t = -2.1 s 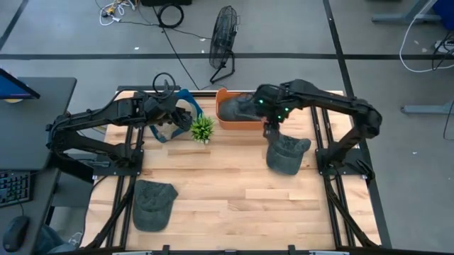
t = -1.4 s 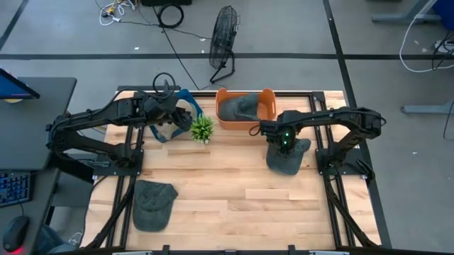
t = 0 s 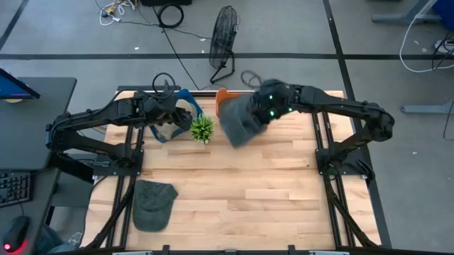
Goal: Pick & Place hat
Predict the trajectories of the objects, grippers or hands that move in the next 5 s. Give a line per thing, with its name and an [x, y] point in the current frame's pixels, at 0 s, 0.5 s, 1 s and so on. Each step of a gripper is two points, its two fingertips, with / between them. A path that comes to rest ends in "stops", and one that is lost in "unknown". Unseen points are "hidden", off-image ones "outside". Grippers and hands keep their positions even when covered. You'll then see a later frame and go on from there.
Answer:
dark green cap: [243, 121] [245, 108] [245, 106] [245, 111] stops
dark green cap: [153, 205] [153, 205] [153, 205] [153, 205] [153, 205] [153, 205] [153, 205] [154, 208] [155, 212] stops
robot's left gripper: [186, 110]/[190, 112] [186, 110]/[190, 112] [186, 110]/[190, 112] [185, 110]/[190, 113] [191, 126]/[194, 130] [172, 173]/[175, 177] [156, 193]/[161, 203] [153, 200]/[156, 213] [153, 202]/[155, 214] [156, 212]/[157, 223] [153, 211]/[153, 220]
robot's right gripper: [244, 124]/[244, 124] [246, 94]/[246, 94] [243, 110]/[243, 110] [241, 113]/[244, 112] [241, 104]/[246, 103] [242, 106]/[246, 103] [241, 107]/[246, 105] [240, 111]/[244, 108] stops

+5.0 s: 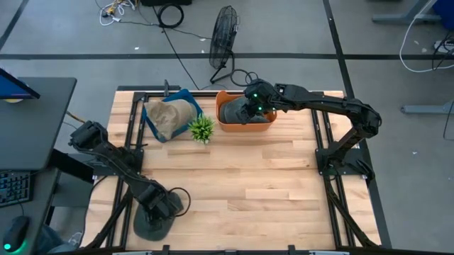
dark green cap: [156, 215] [161, 218] [196, 186] [210, 161] [213, 159] [214, 157] [213, 157] [213, 158] [212, 159] [215, 161] [217, 163]
robot's left gripper: [153, 211]/[153, 220] [158, 221]/[158, 222] [185, 193]/[185, 194] [199, 167]/[199, 168] [206, 161]/[206, 161] [204, 163]/[204, 163] [204, 162]/[203, 162] [202, 163]/[202, 163] [202, 163]/[202, 164] [207, 165]/[206, 165] [207, 163]/[207, 163]
robot's right gripper: [241, 111]/[245, 108] [240, 112]/[244, 109] [237, 134]/[239, 132] [233, 150]/[235, 149] [224, 147]/[227, 145] [222, 136]/[225, 134] [228, 138]/[229, 135] [226, 142]/[225, 136] [220, 150]/[215, 137] [215, 149]/[210, 135] [221, 154]/[216, 141]

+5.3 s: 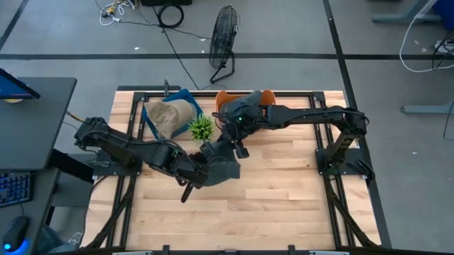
dark green cap: [219, 164] [221, 165] [230, 153] [240, 138] [249, 119] [254, 105] [252, 108] [251, 110] stops
robot's left gripper: [209, 161]/[208, 162] [213, 159]/[212, 160] [215, 157]/[214, 164] [214, 145]/[215, 155] [214, 135]/[217, 145] [217, 127]/[221, 136] [217, 125]/[221, 134] [217, 124]/[221, 133] [217, 124]/[221, 133] [217, 124]/[221, 133] [204, 113]/[210, 122]
robot's right gripper: [220, 150]/[218, 143] [221, 148]/[221, 147] [227, 153]/[227, 152] [236, 149]/[236, 149] [266, 102]/[266, 102] [262, 91]/[262, 91] [252, 95]/[252, 95] [258, 97]/[256, 91] [256, 107]/[256, 106] [254, 117]/[254, 117] [259, 108]/[259, 108]

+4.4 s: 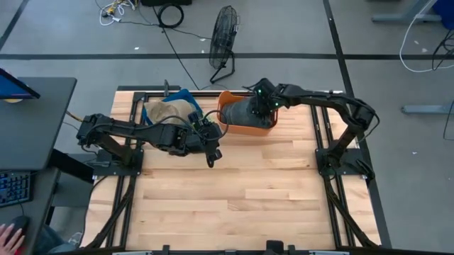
robot's left gripper: [217, 124]/[221, 133] [209, 116]/[215, 125] [181, 118]/[187, 125] [179, 128]/[183, 134] [178, 134]/[180, 139] [173, 131]/[175, 137] [176, 134]/[178, 140] stops
robot's right gripper: [254, 115]/[254, 115] [258, 112]/[258, 112] [269, 110]/[269, 110] [284, 122]/[284, 122] [286, 134]/[286, 134] [293, 139]/[293, 139] [289, 142]/[289, 142] [287, 143]/[287, 143] [284, 138]/[284, 138] [284, 130]/[285, 129] [284, 131]/[285, 129]

